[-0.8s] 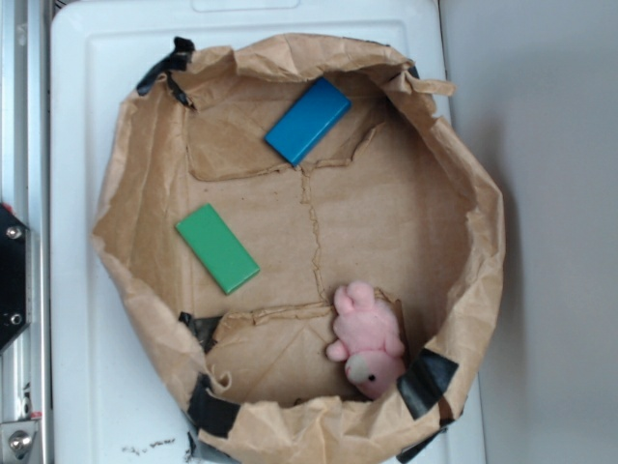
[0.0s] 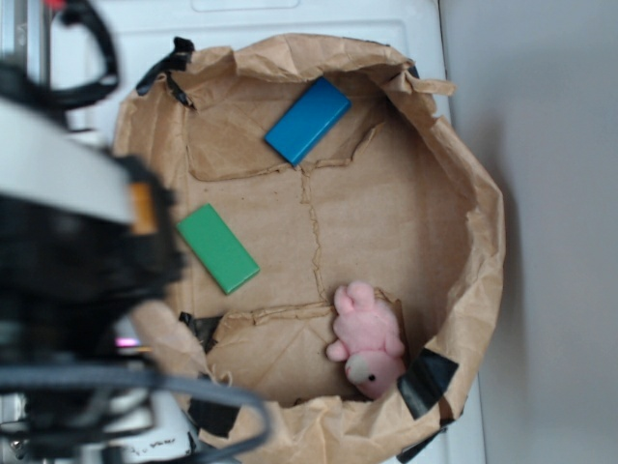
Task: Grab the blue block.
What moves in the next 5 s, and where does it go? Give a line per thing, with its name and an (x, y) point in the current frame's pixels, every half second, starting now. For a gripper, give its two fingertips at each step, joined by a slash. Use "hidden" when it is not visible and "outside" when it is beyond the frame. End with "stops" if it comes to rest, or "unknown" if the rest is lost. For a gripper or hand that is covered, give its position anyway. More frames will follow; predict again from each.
blue block: (308, 121) (308, 121) (308, 121) (308, 121) hidden hidden hidden (308, 121) (321, 133) (319, 144) (304, 152)
black robot gripper: (82, 232)/(111, 353) (192, 164)/(229, 284) (223, 155)/(262, 271) (246, 157)/(283, 262) (297, 143)/(334, 232) (300, 138)/(337, 227) (297, 133)/(334, 220) (281, 100)/(317, 183) (303, 104)/(337, 172) (308, 118)/(337, 171) (296, 132)/(318, 172)

